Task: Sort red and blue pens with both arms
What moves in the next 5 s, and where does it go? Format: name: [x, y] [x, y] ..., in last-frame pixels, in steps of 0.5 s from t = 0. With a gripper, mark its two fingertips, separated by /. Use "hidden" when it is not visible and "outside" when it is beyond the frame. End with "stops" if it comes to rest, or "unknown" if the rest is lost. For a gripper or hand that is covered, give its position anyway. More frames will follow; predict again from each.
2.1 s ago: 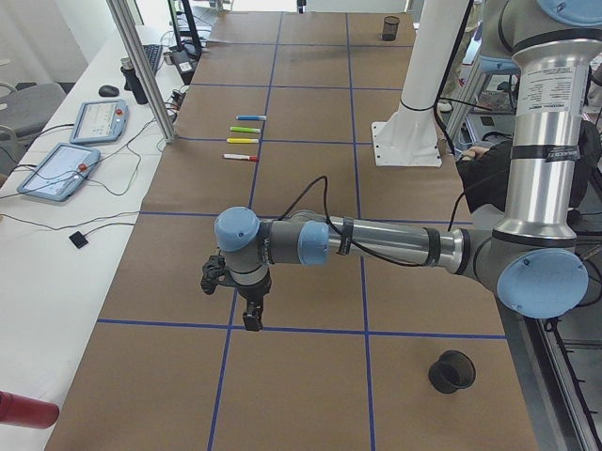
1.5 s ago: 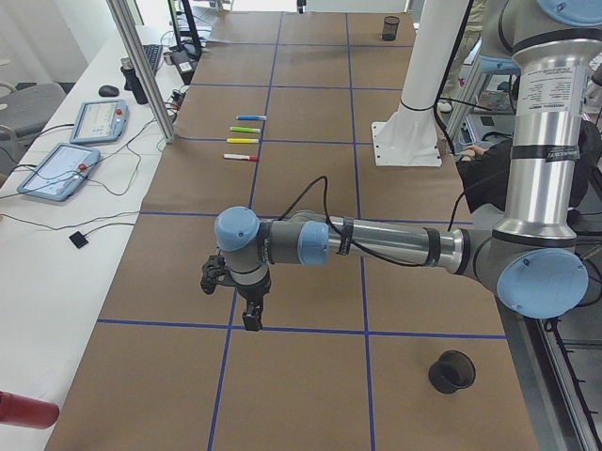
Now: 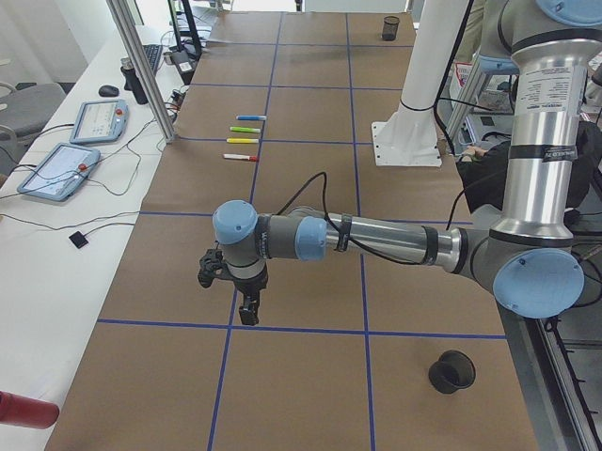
robot's left gripper: [254, 321]/[261, 289] [239, 296]/[248, 265] [220, 246]/[234, 221] [223, 193]/[235, 173] [231, 165]/[240, 149] [236, 155]/[243, 140] [236, 160]/[242, 146] [244, 161]/[249, 148] [246, 162]/[250, 152] stops
robot's right gripper: [300, 15]/[302, 8] [295, 16]/[297, 9] [284, 19]/[285, 13] [272, 30]/[273, 25] [255, 42]/[258, 34] [253, 58]/[256, 50] stops

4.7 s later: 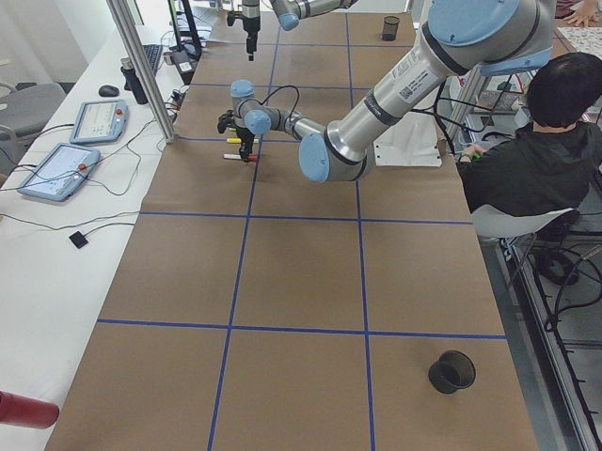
white marker with red cap: [240, 157] [240, 157] [240, 157] [235, 152] [230, 147] [226, 146] [222, 153] [218, 161] stops
robot's left gripper: [247, 163]/[250, 155] [248, 164]/[251, 156] [248, 164]/[251, 157] [249, 160]/[250, 157] [241, 150]/[242, 147] [234, 150]/[235, 147] [232, 160]/[233, 157] [229, 166]/[230, 163] stops
robot's right gripper: [253, 62]/[256, 54] [253, 62]/[256, 54] [253, 62]/[256, 54] [253, 62]/[256, 54] [253, 62]/[256, 54] [252, 70]/[256, 61] [248, 87]/[251, 77] [251, 103]/[253, 92] [255, 115]/[256, 104] [256, 121]/[257, 110] [257, 121]/[257, 115]

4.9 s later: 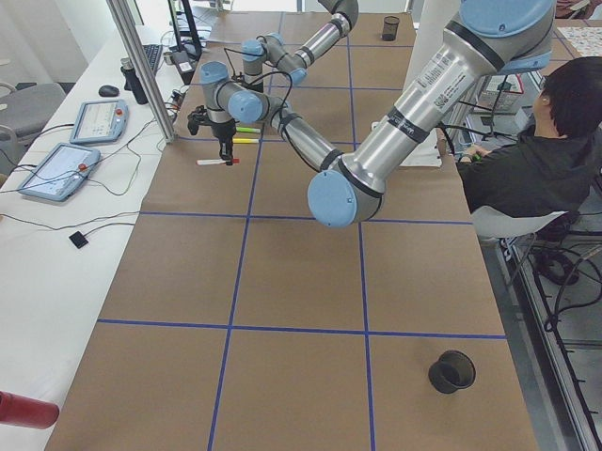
white marker with red cap: [218, 162] [218, 162] [218, 162] [219, 162] [219, 162] [220, 163] [220, 164] [215, 173] [211, 199] [209, 227] [215, 231]
blue marker: hidden hidden hidden hidden hidden hidden hidden [254, 66] [268, 45] [287, 21] [315, 8]
robot's left gripper: [230, 165]/[230, 162] [230, 165]/[230, 162] [230, 165]/[231, 162] [230, 165]/[231, 161] [231, 165]/[231, 162] [231, 165]/[231, 162] [232, 168]/[232, 165] [226, 180]/[227, 177] [215, 207]/[217, 204] [220, 235]/[223, 232] [229, 237]/[232, 233]
robot's right gripper: [257, 121]/[257, 114] [257, 122]/[258, 115] [257, 122]/[258, 116] [258, 123]/[258, 117] [258, 123]/[258, 118] [256, 120]/[256, 118] [253, 101]/[253, 99] [263, 70]/[262, 68] [275, 39]/[274, 37] [297, 24]/[296, 21] [333, 8]/[333, 6]

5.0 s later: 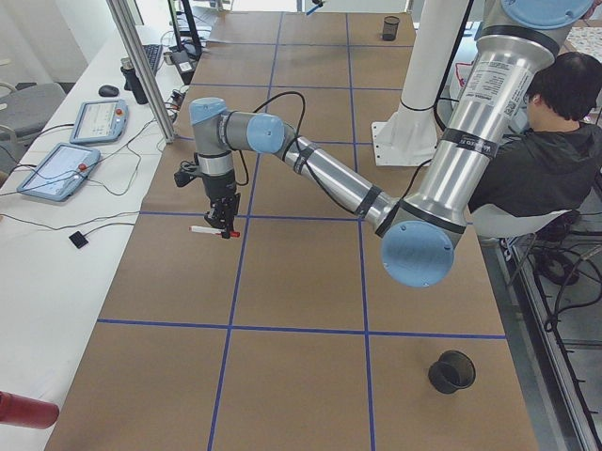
white marker with red cap: [215, 231] [219, 223] [222, 215] [224, 207] [226, 201] [226, 199] [235, 211] [256, 239] [277, 267] hidden hidden
blue marker: [314, 8] [343, 6] [371, 4] [389, 3] [395, 5] [393, 17] [391, 25] stops
robot's left gripper: [229, 237]/[232, 234] [235, 229]/[238, 226] [235, 221]/[239, 218] [235, 215]/[239, 213] [236, 210]/[239, 207] [236, 208]/[240, 205] [237, 206]/[240, 204] [249, 222]/[252, 218] [277, 262]/[279, 258] [331, 310]/[331, 304] [391, 324]/[388, 318]
robot's right gripper: [333, 8]/[332, 6] [365, 1]/outside outside [399, 4]/[400, 2] [402, 6]/[403, 5] [401, 7]/[403, 6] [394, 10]/[398, 5] [371, 13]/[375, 5] [333, 6]/outside [307, 1]/outside [301, 2]/outside

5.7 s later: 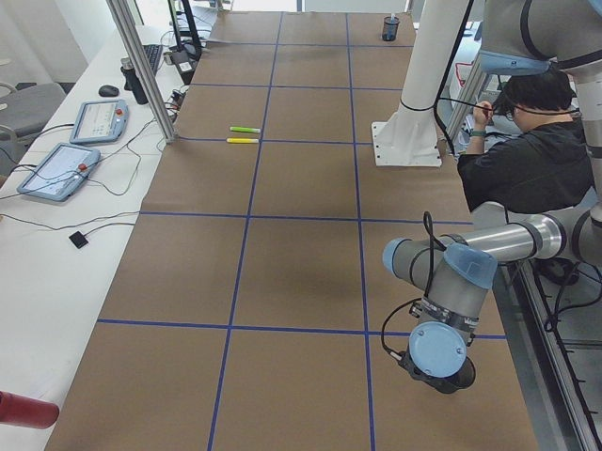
robot's left gripper: [444, 319]/[437, 316] [458, 323]/[451, 321] [467, 329]/[460, 328] [471, 331]/[463, 330] [478, 335]/[450, 330] [453, 336]/[416, 322] [401, 333]/[367, 307] [331, 339]/[314, 301] [277, 301]/[276, 265] [266, 312]/[268, 276] [266, 333]/[268, 297]

